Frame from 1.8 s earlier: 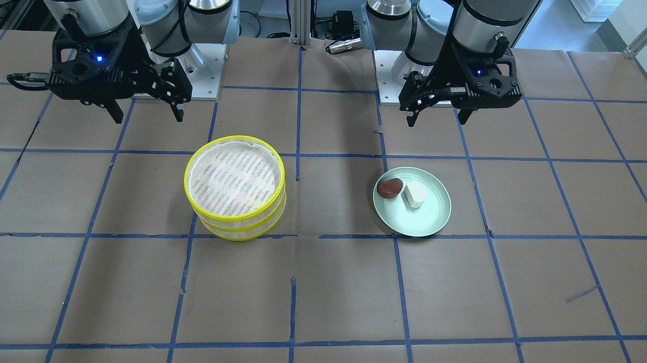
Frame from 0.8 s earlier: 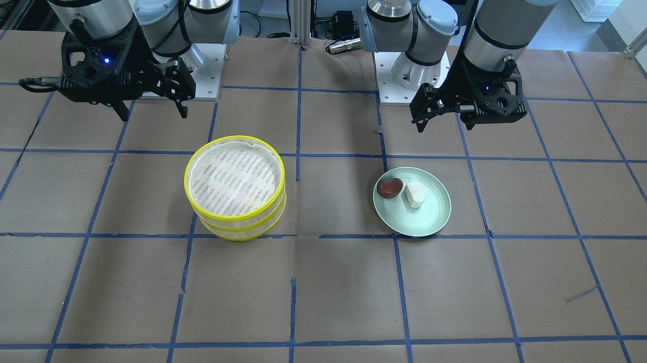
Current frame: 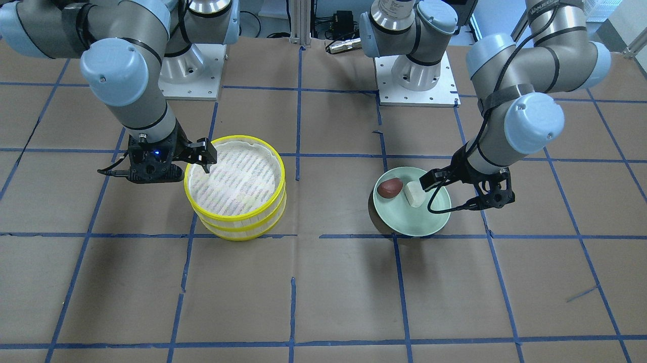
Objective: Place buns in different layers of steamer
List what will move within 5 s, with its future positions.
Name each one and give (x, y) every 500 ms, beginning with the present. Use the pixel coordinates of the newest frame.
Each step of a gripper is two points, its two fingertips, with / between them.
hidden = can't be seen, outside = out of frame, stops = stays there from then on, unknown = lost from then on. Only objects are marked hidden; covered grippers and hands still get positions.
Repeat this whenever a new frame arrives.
yellow-rimmed steamer layer: (236, 181) (236, 181) (236, 181) (235, 182) (232, 183) (228, 184) (191, 185) (153, 186) (116, 188) (117, 188) (129, 188)
white bun: (414, 195) (414, 195) (414, 195) (414, 195) hidden hidden hidden hidden (293, 193) (272, 201) (256, 208)
robot's left gripper: (460, 179)/(426, 187) (446, 182)/(415, 191) (442, 186)/(412, 196) (437, 191)/(409, 201) (427, 196)/(418, 199) (433, 196)/(431, 197) (423, 179)/(421, 180) (358, 174)/(356, 175) (299, 189)/(297, 190) (272, 181)/(269, 183) (290, 177)/(262, 186)
robot's right gripper: (206, 169)/(166, 171) (208, 177)/(170, 179) (209, 177)/(176, 179) (205, 178)/(180, 180) (192, 180)/(187, 180) (178, 184)/(174, 184) (107, 191)/(103, 192) (67, 189)/(63, 189) (66, 186)/(62, 187) (69, 186)/(65, 186) (72, 186)/(68, 186)

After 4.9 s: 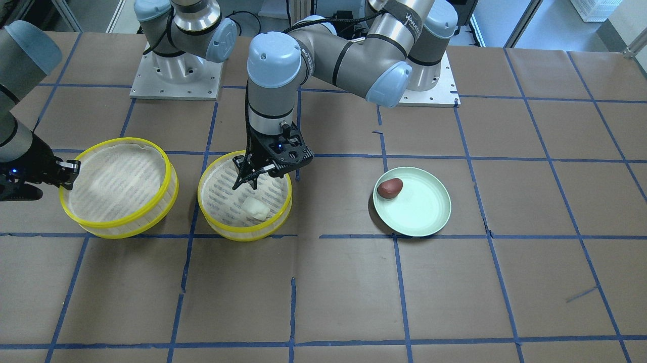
yellow-rimmed steamer layer: (118, 188) (153, 189) (186, 188) (216, 184) (243, 180) stops
reddish-brown bun: (390, 188) (390, 188) (390, 188) (390, 188) (390, 188) (390, 188) (390, 186) (391, 179) (351, 175) (304, 174) (279, 185)
robot's left gripper: (278, 177)/(258, 186) (354, 184)/(315, 192) (408, 180)/(373, 187) (410, 178)/(378, 185) (407, 185)/(377, 193) (400, 189)/(383, 193) (399, 193)/(396, 194) (400, 177)/(398, 177) (355, 165)/(352, 166) (291, 173)/(288, 174) (268, 176)/(252, 182)
robot's right gripper: (71, 186)/(67, 186) (93, 189)/(89, 190) (161, 190)/(157, 191) (188, 188)/(184, 189) (193, 188)/(189, 189) (194, 188)/(190, 189) (195, 188)/(191, 189) (198, 189)/(186, 191) (206, 185)/(171, 192) (189, 165)/(147, 171) (171, 135)/(125, 137)

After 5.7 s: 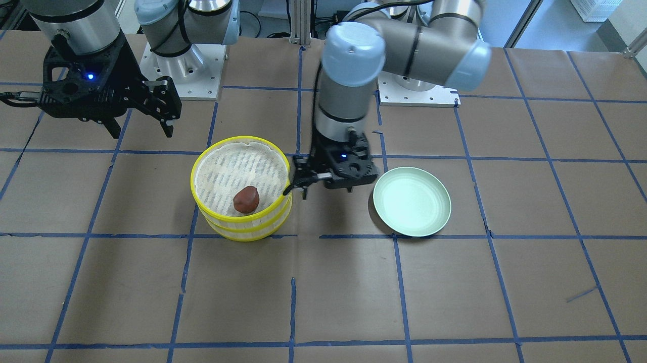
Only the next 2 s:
robot's left gripper: (361, 190)/(320, 195) (471, 152)/(427, 155) (488, 118)/(443, 123) (470, 115)/(426, 116) (461, 114)/(416, 115)

